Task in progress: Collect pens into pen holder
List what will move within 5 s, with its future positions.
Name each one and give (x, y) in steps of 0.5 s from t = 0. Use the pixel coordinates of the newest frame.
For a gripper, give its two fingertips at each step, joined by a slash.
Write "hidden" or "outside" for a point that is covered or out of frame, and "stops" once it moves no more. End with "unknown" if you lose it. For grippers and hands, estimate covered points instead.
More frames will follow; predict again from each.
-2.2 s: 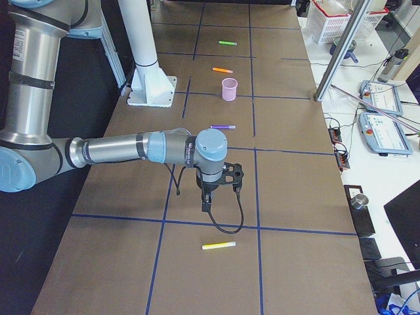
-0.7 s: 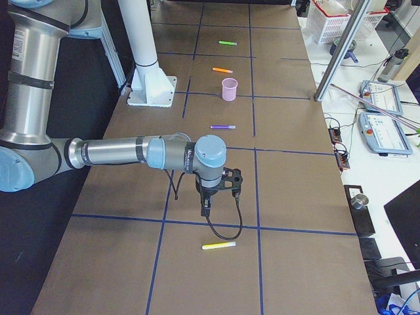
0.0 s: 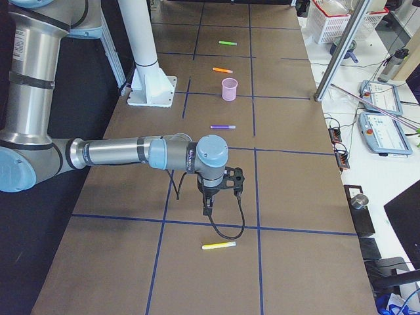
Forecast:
green pen: (228, 43) (228, 43) (228, 43) (228, 43) (228, 43) (228, 42) (230, 41) (231, 40) (233, 44) (234, 54) (236, 64)
robot's left gripper: (233, 5)/(230, 9) (231, 23)/(228, 28) (234, 36)/(232, 42) (231, 43)/(229, 49) (230, 45)/(228, 50) (229, 47)/(228, 49) (229, 48)/(228, 49) (231, 45)/(231, 46) (232, 48)/(230, 49) (233, 58)/(232, 58) (238, 66)/(237, 68)

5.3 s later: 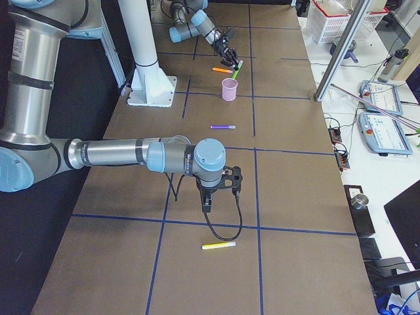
green pen: (237, 70) (232, 78) (228, 86) stops
robot's left gripper: (238, 71)/(237, 73) (231, 79)/(230, 80) (228, 78)/(224, 83) (235, 67)/(230, 74) (239, 64)/(239, 67) stops
robot's right gripper: (208, 184)/(207, 207) (208, 184)/(207, 207) (210, 181)/(210, 204) (213, 198)/(214, 221) (225, 216)/(226, 237) (224, 226)/(225, 245) (221, 230)/(222, 249) (222, 235)/(224, 253) (225, 239)/(227, 253) (225, 240)/(227, 250) (224, 242)/(225, 246)

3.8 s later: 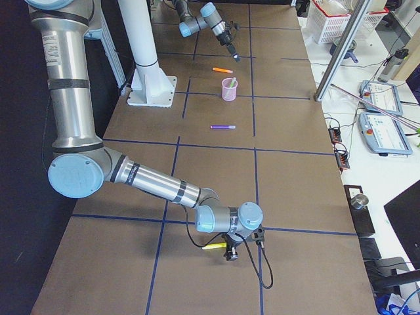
yellow pen: (219, 245) (217, 246) (216, 246) (215, 247) (223, 226) (231, 204) (234, 171) (233, 129) (232, 86) (232, 79) (233, 80)
robot's left gripper: (237, 62)/(238, 64) (237, 62)/(237, 64) (236, 62)/(237, 65) (236, 63)/(237, 65) (236, 63)/(237, 65) (236, 62)/(237, 64) (236, 62)/(237, 64) (236, 62)/(237, 64) (235, 60)/(236, 62) (233, 56)/(234, 58) (233, 55)/(233, 56)
robot's right gripper: (224, 237)/(226, 255) (225, 240)/(227, 252) (226, 240)/(227, 248) (222, 243)/(223, 247) (226, 238)/(227, 242) (234, 212)/(235, 216) (249, 162)/(250, 165) (256, 107)/(256, 110) (250, 77)/(250, 80) (241, 70)/(241, 73) (240, 73)/(240, 75)

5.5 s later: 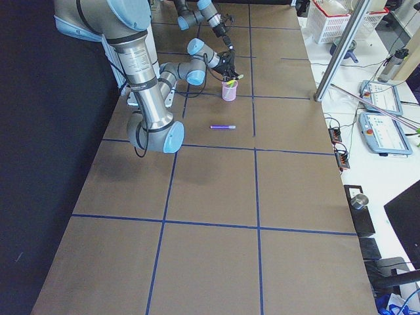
robot's left gripper: (232, 55)/(233, 56) (231, 56)/(232, 58) (232, 56)/(231, 63) (231, 60)/(228, 67) (229, 64)/(227, 71) (228, 66)/(226, 74) (227, 70)/(226, 76) (227, 71)/(226, 76) (226, 73)/(225, 76) (225, 74)/(225, 75) (227, 66)/(226, 68)
robot's right gripper: (238, 77)/(238, 79) (234, 70)/(233, 80) (232, 62)/(231, 77) (228, 68)/(227, 84) (223, 75)/(222, 91) stops

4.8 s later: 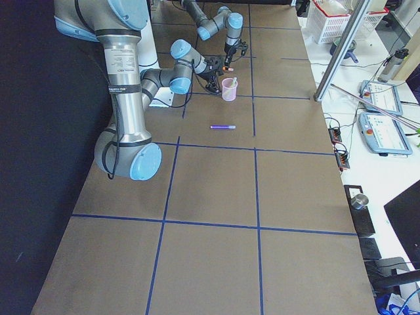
orange pen: (223, 68) (227, 65) (231, 61) (234, 67) (235, 74) (232, 82) (230, 89) hidden hidden hidden hidden
robot's left gripper: (226, 71)/(225, 72) (232, 61)/(231, 62) (234, 61)/(233, 62) (236, 67)/(235, 68) (238, 72)/(238, 73) (235, 66)/(234, 71) (232, 64)/(230, 67) (227, 66)/(226, 69) stops
robot's right gripper: (223, 76)/(221, 92) (222, 77)/(220, 93) (222, 84)/(220, 100) (222, 89)/(220, 104) (222, 91)/(220, 106) (221, 97)/(217, 112) (223, 110)/(219, 124) (226, 108)/(225, 119) (230, 118)/(231, 128) (228, 120)/(229, 129) (226, 123)/(226, 128)

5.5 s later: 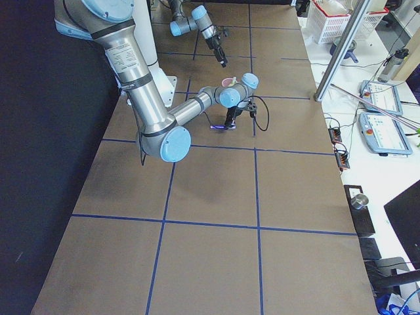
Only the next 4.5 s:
purple pen: (222, 127) (224, 118) (226, 110) (228, 101) (229, 90) (231, 79) (231, 78) (229, 86) stops
robot's left gripper: (225, 66)/(224, 70) (225, 65)/(223, 68) (225, 65)/(223, 68) (224, 64)/(223, 66) (224, 63)/(223, 66) (226, 62)/(224, 66) (228, 61)/(226, 64) (236, 56)/(234, 59) (247, 45)/(244, 51) (253, 28)/(250, 36)
robot's right gripper: (226, 125)/(226, 129) (226, 127)/(226, 129) (228, 118)/(228, 120) (230, 97)/(230, 99) (235, 74)/(234, 76) (235, 69)/(234, 71) (234, 75)/(234, 77) (232, 75)/(231, 79) (229, 64)/(227, 77) (238, 80)/(236, 94)

